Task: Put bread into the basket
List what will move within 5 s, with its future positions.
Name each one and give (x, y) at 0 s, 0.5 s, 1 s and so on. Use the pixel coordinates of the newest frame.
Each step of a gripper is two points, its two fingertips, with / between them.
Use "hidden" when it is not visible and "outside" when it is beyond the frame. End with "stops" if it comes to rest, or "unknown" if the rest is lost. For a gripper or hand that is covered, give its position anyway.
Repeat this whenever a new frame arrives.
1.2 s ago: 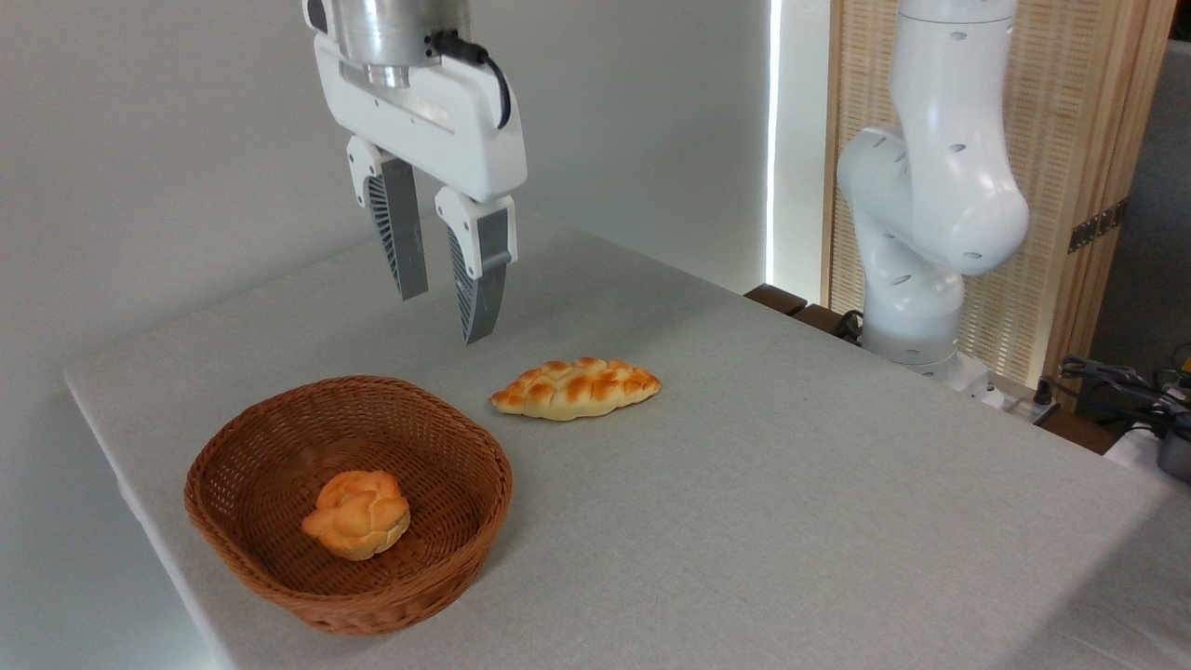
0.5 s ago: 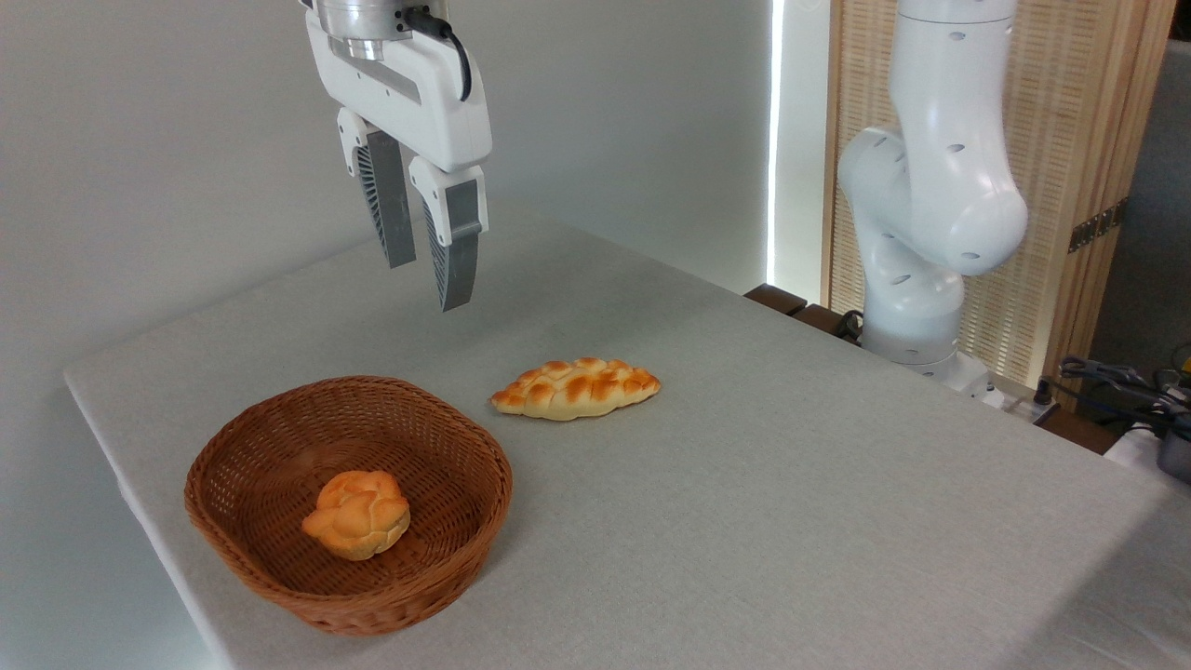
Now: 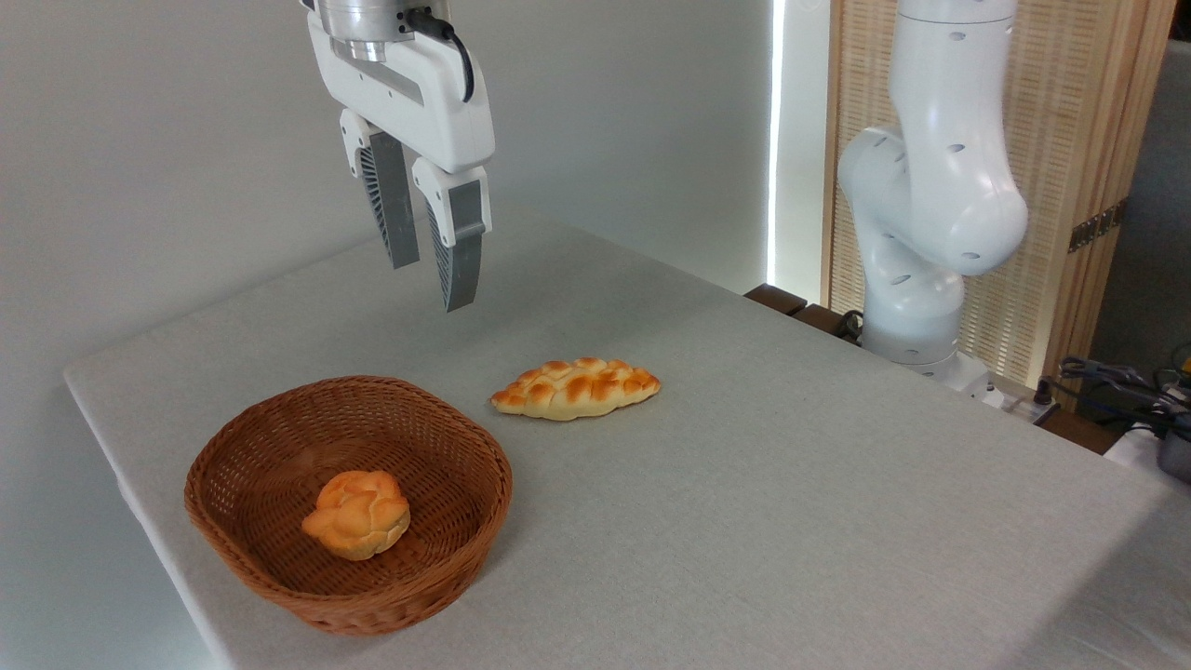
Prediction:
long braided bread loaf: (577, 389) (577, 389) (577, 389) (577, 389) (575, 383) (575, 381) (569, 383) (529, 368) (480, 350) (355, 391) (330, 407)
robot gripper with gray fingers: (406, 264)/(460, 307) (415, 272)/(471, 313) (497, 305)/(543, 346) (546, 333)/(574, 374) (568, 360)/(580, 407) (570, 369)/(578, 410) (565, 370)/(569, 403) (525, 354)/(530, 383) (476, 333)/(484, 359) (361, 374)/(370, 402) (336, 393)/(349, 422)

